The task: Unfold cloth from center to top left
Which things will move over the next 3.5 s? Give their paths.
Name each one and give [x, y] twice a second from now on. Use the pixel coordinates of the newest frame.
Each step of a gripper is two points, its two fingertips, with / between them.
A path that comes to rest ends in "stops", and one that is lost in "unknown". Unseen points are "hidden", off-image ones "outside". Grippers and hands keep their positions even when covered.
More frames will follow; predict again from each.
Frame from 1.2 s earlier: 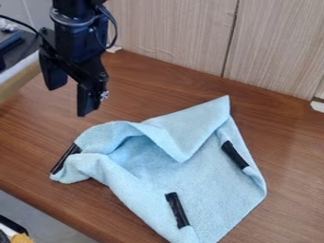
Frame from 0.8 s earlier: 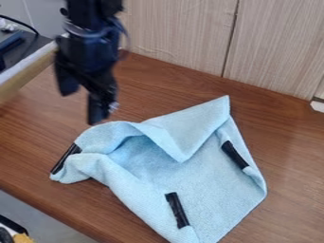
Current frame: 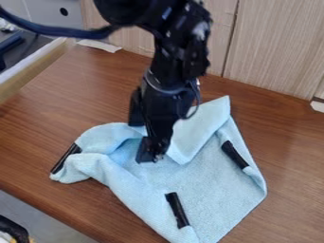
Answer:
light blue cloth: [177, 167] [177, 168] [178, 168] [177, 168] [174, 161] [166, 154] [162, 154] [161, 155]
black robot gripper: [138, 125]/[145, 161] [142, 137]/[146, 168] [144, 148]/[146, 162] [142, 151]/[143, 153] [130, 109]/[132, 112] [108, 96]/[110, 98] [97, 102]/[99, 104] [92, 107]/[99, 109]

